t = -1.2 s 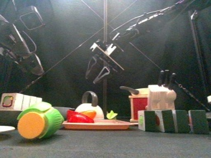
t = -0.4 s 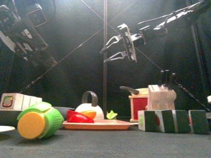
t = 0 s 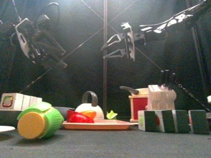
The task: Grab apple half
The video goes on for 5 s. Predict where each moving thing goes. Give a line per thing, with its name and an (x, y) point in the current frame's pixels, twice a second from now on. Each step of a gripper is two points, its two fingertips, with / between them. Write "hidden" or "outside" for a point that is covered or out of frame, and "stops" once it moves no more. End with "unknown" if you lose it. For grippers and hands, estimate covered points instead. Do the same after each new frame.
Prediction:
left gripper: (64, 53)/(66, 66) (65, 51)/(66, 63) (58, 48)/(60, 60) (54, 51)/(57, 63) (50, 54)/(53, 66) (49, 56)/(53, 67) (49, 57)/(52, 67) stops
right gripper: (101, 49)/(104, 58) (103, 52)/(105, 60) (97, 40)/(99, 50) (95, 54)/(97, 61) (93, 69)/(95, 71) (83, 68)/(86, 72) (78, 67)/(81, 72) (86, 68)/(91, 72) (93, 73)/(100, 76) (99, 81)/(97, 81) (93, 91)/(89, 89)

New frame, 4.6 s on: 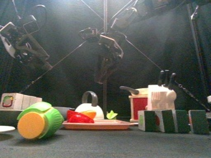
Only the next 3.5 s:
orange fruit piece: (88, 115) (88, 115) (88, 115) (88, 116) (93, 117) stops
left gripper: (48, 57)/(52, 68) (48, 58)/(51, 69) (47, 59)/(51, 70) (47, 60)/(50, 71) stops
right gripper: (101, 83)/(96, 82) (91, 93)/(87, 91) (81, 102)/(78, 100) (80, 113)/(76, 112) (86, 123)/(78, 118) (87, 123)/(79, 118) (88, 123)/(80, 119) (89, 123)/(80, 119)

